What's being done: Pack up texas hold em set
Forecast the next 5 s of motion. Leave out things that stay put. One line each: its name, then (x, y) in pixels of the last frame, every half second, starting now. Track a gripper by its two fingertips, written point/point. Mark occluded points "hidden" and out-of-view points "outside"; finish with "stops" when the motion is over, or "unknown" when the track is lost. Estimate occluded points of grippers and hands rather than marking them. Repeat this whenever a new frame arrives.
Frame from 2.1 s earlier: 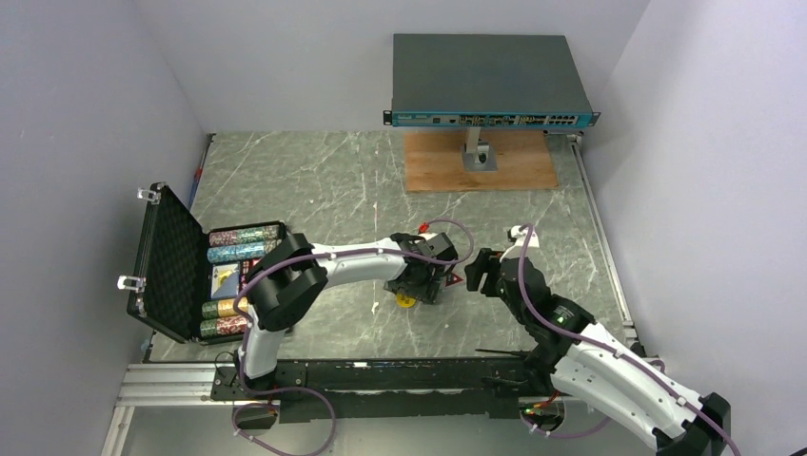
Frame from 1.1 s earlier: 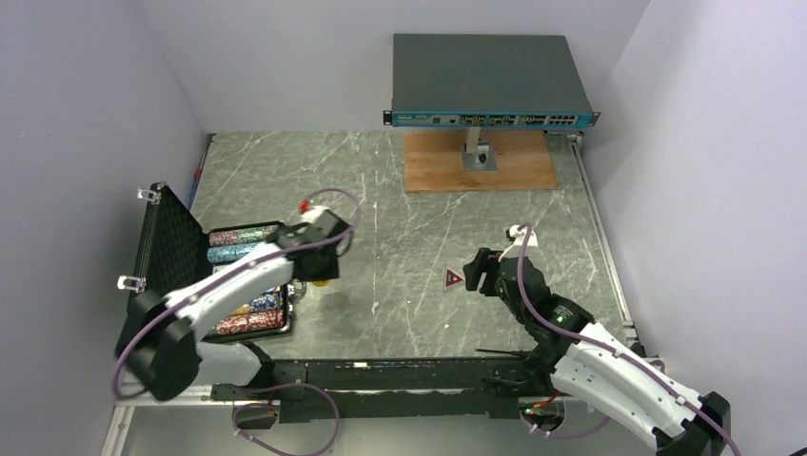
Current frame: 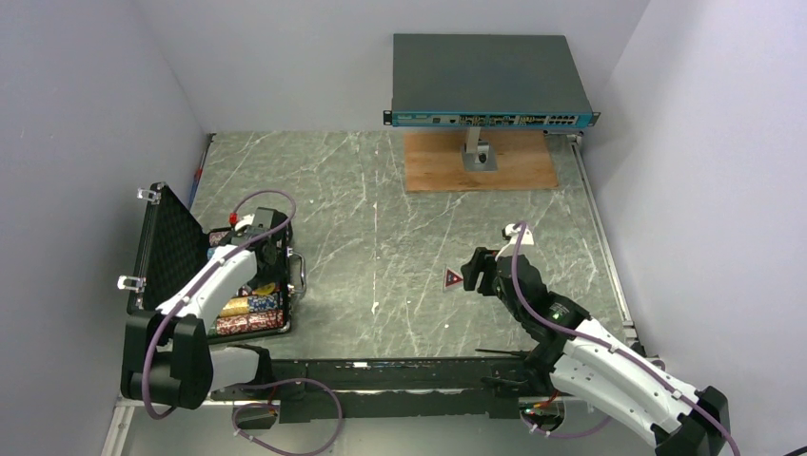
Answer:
red and black triangular button: (453, 278) (453, 278) (453, 278) (452, 278) (436, 278) (402, 276) stops
robot's left gripper: (256, 287)/(272, 280) (258, 284)/(274, 277) (248, 281)/(281, 264) (318, 306)/(349, 300) (336, 311)/(369, 311) (333, 300)/(369, 298) (382, 275)/(417, 265) (391, 284)/(421, 266) (391, 286)/(417, 269) (390, 285)/(413, 268) (392, 283)/(410, 270)
robot's right gripper: (463, 266)/(488, 267) (462, 267)/(487, 267) (453, 274)/(482, 273) (455, 271)/(483, 278) (418, 275)/(438, 279) (413, 277)/(435, 275) (456, 261)/(482, 263) (461, 266)/(487, 267) stops

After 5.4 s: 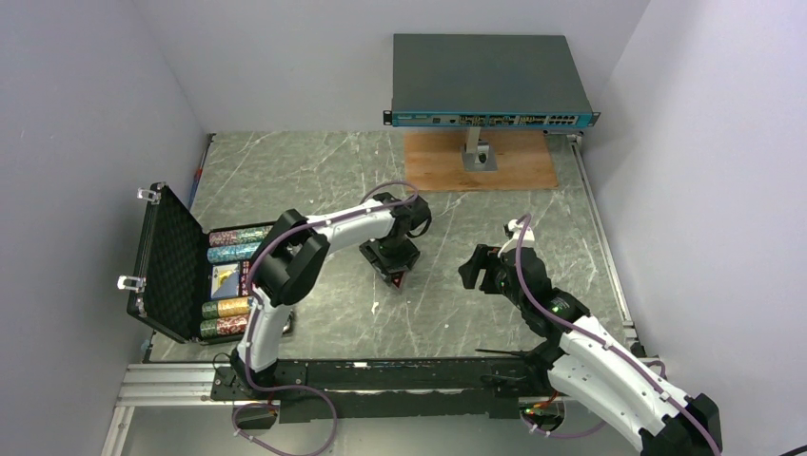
red and black triangular button: (396, 278) (351, 275) (311, 272) hidden (227, 274) (228, 279) stops
robot's left gripper: (388, 282)/(406, 269) (353, 272)/(373, 260) (280, 281)/(299, 263) (220, 289)/(234, 267) (212, 290)/(225, 270) (222, 290)/(235, 270) (224, 291)/(234, 271) (214, 298)/(230, 265) (234, 265)/(266, 241) (232, 254)/(271, 238) (149, 242)/(198, 220)
robot's right gripper: (461, 268)/(487, 269) (461, 269)/(487, 270) (460, 272)/(486, 273) (458, 272)/(484, 273) (457, 273)/(484, 274) (455, 274)/(481, 276) (455, 273)/(481, 274) (455, 272)/(481, 273) (455, 271)/(481, 271) (442, 277)/(467, 275) (431, 286)/(455, 280)

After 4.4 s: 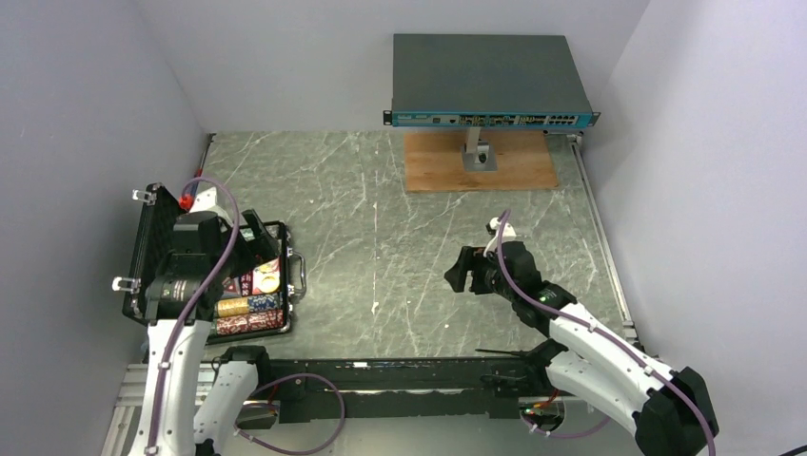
black poker case: (209, 272) (209, 272) (209, 272) (209, 272) (218, 271) (238, 274) (244, 277) stops
robot's left gripper: (240, 258)/(276, 242) (163, 240)/(211, 217) (120, 238)/(168, 219) (125, 256)/(167, 235) (163, 260)/(195, 241) (215, 258)/(252, 241) (239, 246)/(268, 235) (268, 265)/(268, 265) stops
robot's right gripper: (446, 274)/(471, 272) (431, 285)/(456, 279) (428, 286)/(452, 279) (424, 279)/(448, 275) (423, 280)/(448, 276) (422, 282)/(446, 278) (385, 296)/(408, 287) (312, 320)/(330, 313) (294, 317)/(305, 313) (293, 310)/(300, 307) (295, 310)/(301, 307)

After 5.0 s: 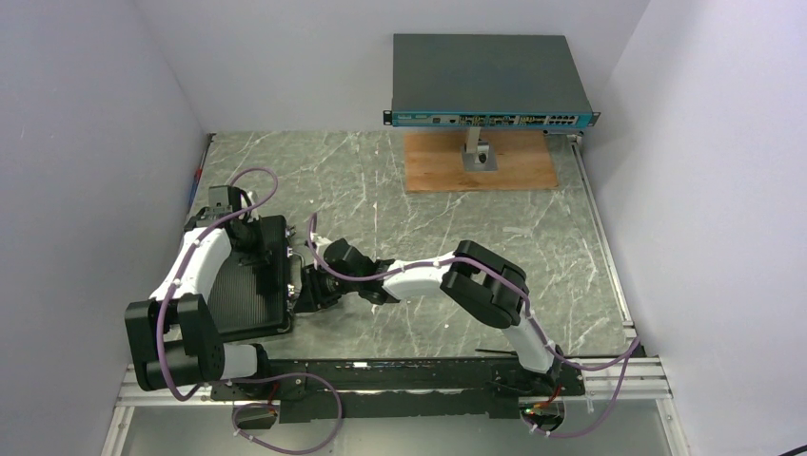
robot's right gripper: (295, 309)/(301, 307) (296, 310)/(303, 306) (299, 311)/(305, 308) (303, 310)/(309, 307) (312, 280)/(324, 277) (294, 246)/(315, 244) (293, 238)/(307, 238) (294, 234)/(302, 234) (295, 235)/(303, 236) (302, 238)/(309, 238) (303, 238)/(310, 238)

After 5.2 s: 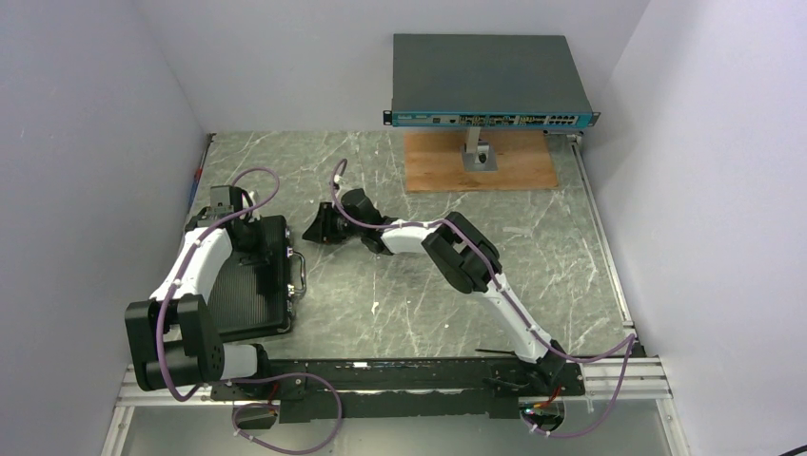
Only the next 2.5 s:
robot's left gripper: (269, 261)/(269, 261) (268, 254)/(276, 253) (265, 237)/(289, 238) (242, 226)/(275, 234) (204, 240)/(246, 252) (201, 244)/(243, 254)
robot's right gripper: (305, 238)/(312, 238) (365, 254)/(377, 253) (447, 233)/(475, 230) (502, 235)/(536, 236) (561, 216)/(606, 223) (570, 216)/(616, 224)

